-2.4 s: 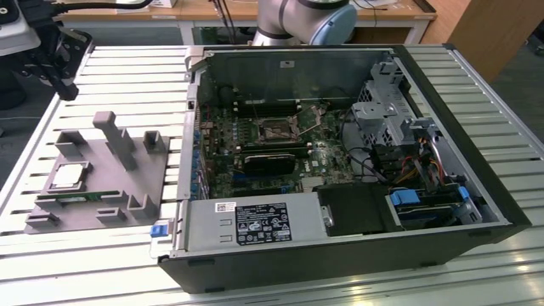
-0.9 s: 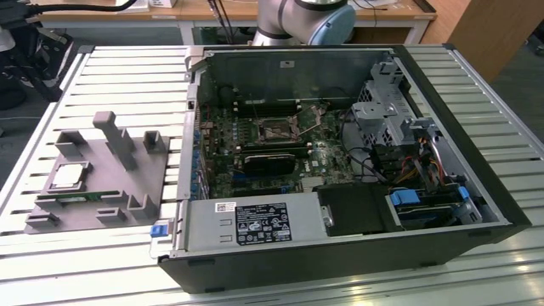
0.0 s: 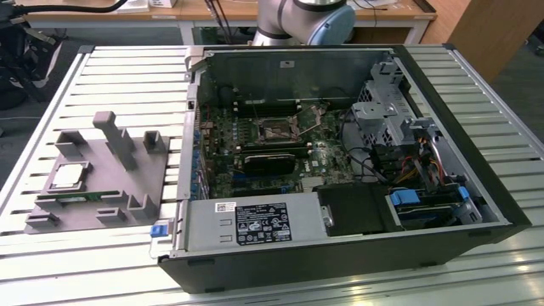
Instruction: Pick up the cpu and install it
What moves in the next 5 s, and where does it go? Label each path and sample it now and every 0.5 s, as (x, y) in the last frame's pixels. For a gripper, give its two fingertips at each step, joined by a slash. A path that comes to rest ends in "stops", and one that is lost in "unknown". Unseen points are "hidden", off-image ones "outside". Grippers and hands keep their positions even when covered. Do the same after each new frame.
gripper: (55, 135)/(55, 135) (50, 136)/(50, 136) (43, 137)/(43, 137) (35, 139)/(35, 139) (29, 140)/(28, 140) (24, 141)/(23, 141) (22, 143)/(22, 143) (22, 144)/(22, 144) (25, 147)/(25, 148) (28, 152)/(28, 152) (31, 155)/(31, 155)

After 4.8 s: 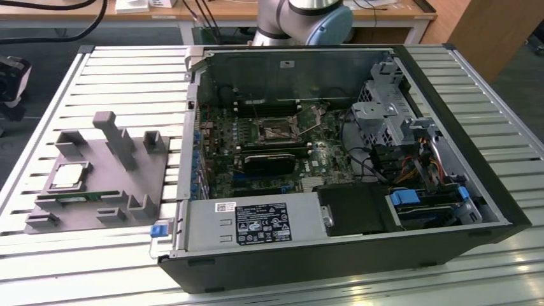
gripper: (30, 154)/(30, 154) (32, 156)/(32, 156) (34, 159)/(34, 159) (38, 163)/(37, 163) (41, 165)/(40, 165) (44, 169)/(43, 169) (53, 173)/(40, 174) (62, 174)/(35, 176) (67, 174)/(29, 176) (71, 175)/(27, 177) (72, 176)/(29, 179)

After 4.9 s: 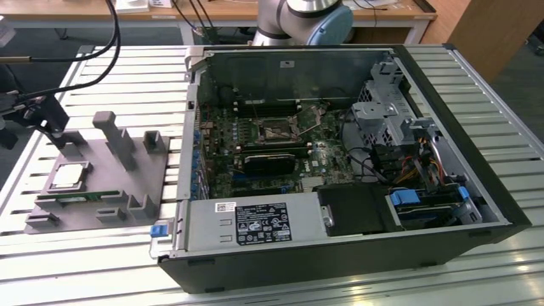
gripper: (72, 176)/(28, 178) (74, 177)/(30, 179) (75, 178)/(32, 180) (77, 179)/(34, 182) (79, 181)/(36, 184) (81, 183)/(39, 186) (83, 185)/(42, 188) (86, 188)/(45, 191) (88, 192)/(48, 195) (90, 194)/(51, 198) (92, 196)/(53, 199)

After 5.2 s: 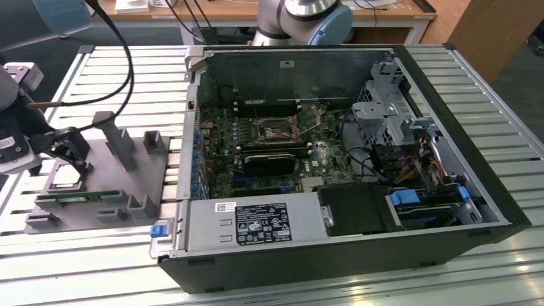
gripper: (93, 196)/(54, 200) (95, 198)/(56, 201) (97, 200)/(58, 203) (95, 201)/(59, 204) (95, 202)/(62, 205) (94, 202)/(64, 205) (92, 203)/(67, 205) (91, 203)/(68, 204) (91, 202)/(68, 204) (89, 200)/(66, 202) (86, 198)/(62, 200)

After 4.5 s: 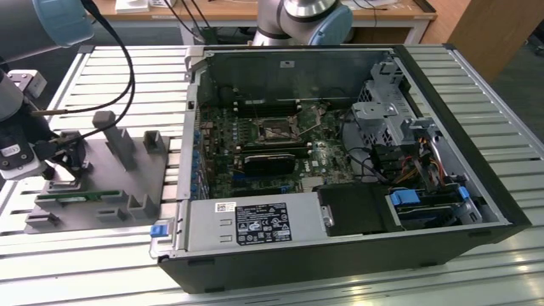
silver square CPU chip: (65, 173) (61, 170) (57, 167) (53, 164) (49, 161) (46, 156) (43, 153) (40, 150) (36, 146) (33, 143) (30, 140)
gripper: (89, 200)/(66, 202) (86, 198)/(62, 200) (85, 197)/(61, 199) (81, 194)/(56, 196) (77, 191)/(52, 193) (74, 188)/(48, 190) (71, 185)/(45, 187) (67, 182)/(41, 184) (64, 180)/(38, 182) (61, 177)/(34, 179) (58, 174)/(31, 176)

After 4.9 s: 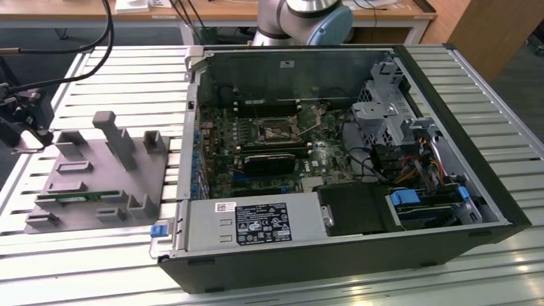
silver square CPU chip: (31, 140) (26, 137) (23, 134) (20, 131) (18, 128) (14, 125) (12, 122) (7, 118) (3, 112) hidden hidden
gripper: (59, 175)/(32, 177) (55, 172)/(27, 174) (53, 169)/(24, 172) (51, 167)/(22, 170) (47, 165)/(18, 167) (45, 162)/(15, 165) (42, 160)/(13, 162) (39, 157)/(9, 160) (34, 153)/(3, 155) (28, 148)/outside (22, 143)/outside

